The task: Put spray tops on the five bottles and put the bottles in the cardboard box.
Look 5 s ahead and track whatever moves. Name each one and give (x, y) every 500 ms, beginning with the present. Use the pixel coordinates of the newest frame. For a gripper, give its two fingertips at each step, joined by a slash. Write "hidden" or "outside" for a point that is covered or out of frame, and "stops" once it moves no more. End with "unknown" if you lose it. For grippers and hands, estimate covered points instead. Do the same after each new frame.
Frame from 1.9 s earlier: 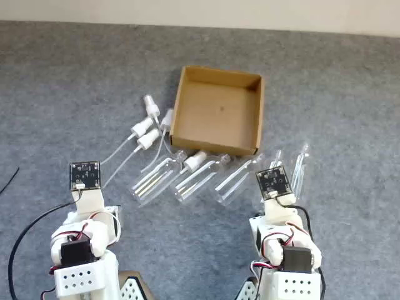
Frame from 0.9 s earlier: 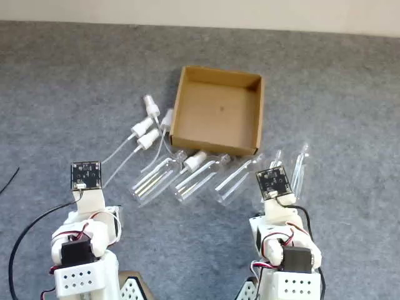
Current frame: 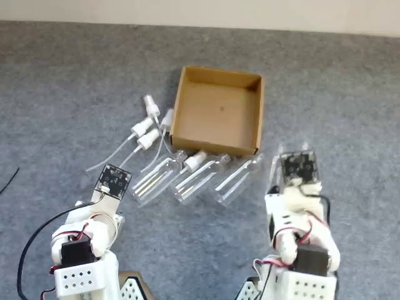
white spray top with tube: (129, 139) (129, 139) (129, 139) (129, 139) (129, 139) (129, 139) (128, 137) (122, 131) (120, 128) (117, 124) (111, 113)
left gripper: (97, 189)/(104, 191) (97, 189)/(104, 191) (97, 189)/(104, 191) (95, 184)/(103, 186) (92, 158)/(107, 164) (118, 113)/(135, 123) (126, 118)/(143, 129) (126, 116)/(137, 125) (124, 111)/(135, 120) (122, 106)/(132, 115) (115, 90)/(127, 97)
right gripper: (277, 185)/(294, 184) (287, 175)/(308, 176) (293, 167)/(318, 168) (298, 161)/(323, 157) (308, 160)/(329, 149) (311, 165)/(332, 153) (314, 167)/(334, 156) (313, 166)/(334, 156) (311, 160)/(332, 153) (308, 155)/(331, 150) (297, 135)/(323, 132)

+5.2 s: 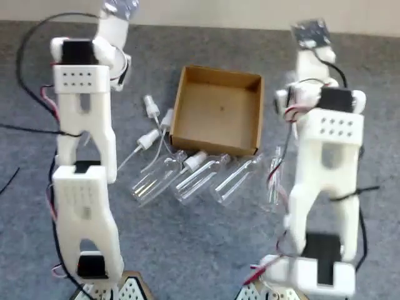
clear plastic bottle: (294, 105) (215, 115) (205, 142) (208, 148) (208, 148) (212, 146) (217, 144) (219, 143) (216, 139) (208, 113) (201, 94)
white spray top with tube: (103, 96) (106, 92) (174, 58) (210, 60) (204, 64) (210, 92) (213, 122) (214, 122) (212, 117) (206, 89) (199, 69)
left gripper: (105, 65)/(119, 70) (100, 67)/(124, 69) (167, 19)/(201, 23) (208, 21)/(240, 28) (197, 23)/(232, 31) (201, 61)/(231, 70) (200, 99)/(226, 108) (196, 83)/(226, 96) (186, 80)/(216, 88) (163, 99)/(187, 108) (144, 114)/(166, 124)
right gripper: (279, 104)/(308, 101) (198, 111)/(230, 105) (184, 136)/(217, 124) (185, 137)/(216, 124) (185, 137)/(216, 124) (190, 137)/(221, 125) (196, 136)/(228, 125) (197, 135)/(229, 123) (196, 132)/(226, 121) (190, 109)/(220, 100) (184, 92)/(214, 84)

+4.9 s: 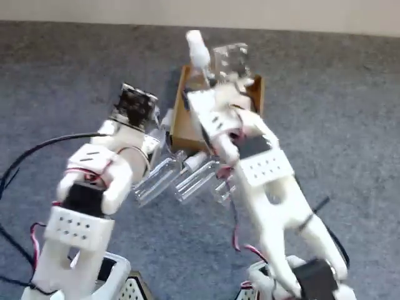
clear plastic bottle: (202, 93) (196, 96) (193, 96) (198, 82) (198, 78) (199, 77) (199, 75) (200, 73) hidden hidden (199, 76)
white spray top with tube: (200, 67) (193, 74) (189, 77) (196, 64) (196, 62) (197, 60) (198, 57) (199, 54) (199, 58) stops
left gripper: (144, 114)/(165, 124) (147, 116)/(170, 124) (143, 117)/(168, 124) (110, 115)/(138, 117) (104, 114)/(132, 116) stops
right gripper: (185, 91)/(216, 84) (178, 93)/(208, 86) (175, 91)/(204, 85) (182, 73)/(209, 69) (182, 68)/(210, 65) (183, 65)/(210, 62) (184, 62)/(212, 59) (185, 59)/(213, 56) (182, 65)/(215, 61) (188, 56)/(221, 53) (210, 65)/(243, 64)

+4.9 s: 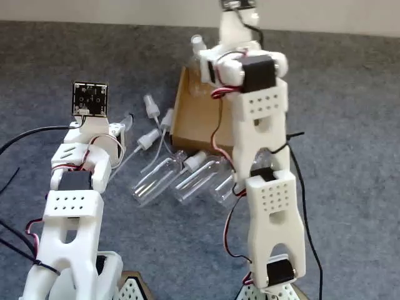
clear plastic bottle: hidden (277, 177) (279, 176) (289, 174) hidden hidden hidden hidden hidden hidden hidden
white spray top with tube: (157, 121) (157, 121) (157, 121) (157, 121) (157, 121) (156, 121) (152, 119) (147, 117) (134, 106) (119, 88) (115, 85)
left gripper: (104, 114)/(132, 116) (104, 114)/(132, 116) (105, 114)/(133, 116) (108, 115)/(137, 117) (109, 118)/(137, 120) (110, 107)/(134, 110) (120, 103)/(140, 105) (131, 100)/(147, 100) (127, 80)/(141, 81) (113, 55)/(127, 56) (109, 51)/(124, 52)
right gripper: (204, 61)/(236, 60) (234, 91)/(266, 91) (255, 157)/(285, 157) (276, 168)/(303, 169) (321, 166)/(343, 153) (325, 165)/(345, 152) (325, 165)/(345, 152) (325, 165)/(345, 152) (326, 163)/(347, 152) (327, 161)/(348, 152) (327, 157)/(348, 149)

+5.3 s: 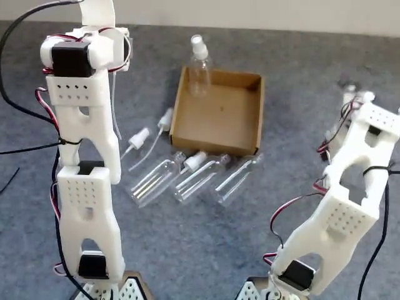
clear plastic bottle: hidden hidden (225, 134) (223, 149) (224, 153) (224, 154) (224, 153) (231, 133) (230, 130) (223, 136) (217, 137)
white spray top with tube: (114, 85) (114, 89) (132, 82) (202, 59) (234, 54) (238, 60) (236, 76) (238, 96) (228, 111) (216, 119) (211, 122)
left gripper: (109, 51)/(124, 52) (107, 48)/(129, 49) (124, 35)/(152, 36) (200, 12)/(229, 17) (237, 6)/(266, 13) (242, 16)/(269, 23) (239, 36)/(265, 44) (236, 58)/(262, 65) (216, 77)/(245, 84) (202, 86)/(235, 96) (196, 86)/(230, 99)
right gripper: (326, 154)/(349, 148) (261, 136)/(289, 129) (208, 128)/(239, 119) (205, 140)/(234, 128) (204, 141)/(233, 129) (204, 143)/(234, 131) (204, 144)/(234, 133) (208, 129)/(242, 116) (209, 126)/(242, 116) (204, 135)/(235, 123) (198, 139)/(230, 124)

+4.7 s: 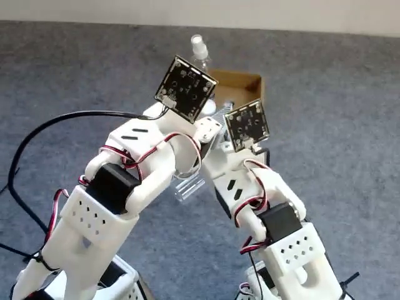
clear plastic bottle: (219, 138) (216, 137) (217, 135) (226, 132) (235, 129) (209, 110) (190, 116) (219, 102) (250, 84) (248, 81) (246, 80)
white spray top with tube: (213, 122) (209, 121) (211, 118) (222, 113) (233, 107) (207, 80) (187, 86) (217, 77) (250, 64) (248, 62) (246, 62)
left gripper: (200, 92)/(233, 103) (194, 82)/(228, 96) (184, 80)/(218, 94) (166, 88)/(198, 101) (149, 97)/(179, 107) (163, 132)/(190, 143) (170, 142)/(197, 154) (152, 137)/(178, 145) (132, 132)/(159, 136) stops
right gripper: (201, 137)/(232, 124) (197, 140)/(228, 125) (197, 137)/(230, 123) (206, 126)/(239, 116) (214, 115)/(248, 110) (189, 93)/(223, 88) (169, 100)/(203, 92) (199, 87)/(231, 82) (233, 70)/(263, 69) (232, 66)/(260, 65) (231, 68)/(261, 66)

